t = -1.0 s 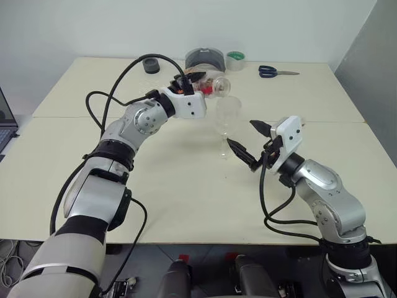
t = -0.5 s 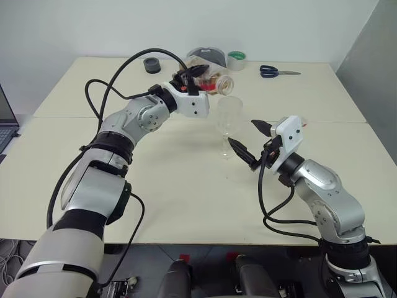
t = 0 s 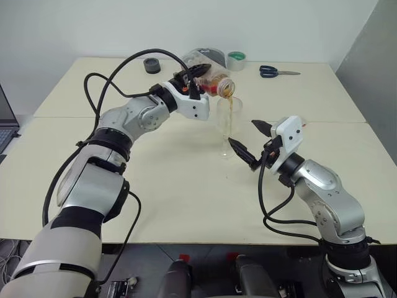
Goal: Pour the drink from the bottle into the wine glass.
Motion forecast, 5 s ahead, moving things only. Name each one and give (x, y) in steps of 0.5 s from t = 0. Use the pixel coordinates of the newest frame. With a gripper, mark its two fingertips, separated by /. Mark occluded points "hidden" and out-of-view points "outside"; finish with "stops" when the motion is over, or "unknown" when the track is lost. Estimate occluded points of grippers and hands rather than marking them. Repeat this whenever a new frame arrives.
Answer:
clear plastic bottle with red label: (205, 73) (203, 73) (203, 73) (203, 71) (203, 70) (204, 70) (198, 75) (158, 100) (135, 124) stops
left gripper: (212, 65)/(201, 85) (209, 65)/(198, 84) (208, 65)/(197, 85) (209, 62)/(198, 83) (209, 61)/(198, 82) (210, 60)/(201, 81) (199, 66)/(191, 84) (166, 103)/(143, 101) (144, 125)/(119, 126) (147, 136)/(115, 136) (150, 149)/(110, 150)
right gripper: (251, 120)/(228, 138) (254, 118)/(231, 134) (257, 119)/(234, 135) (256, 119)/(234, 137) (254, 119)/(231, 137) (253, 120)/(230, 138) (251, 120)/(229, 139) (228, 134)/(211, 158) (208, 138)/(194, 165) (213, 140)/(198, 166) (233, 143)/(213, 161)

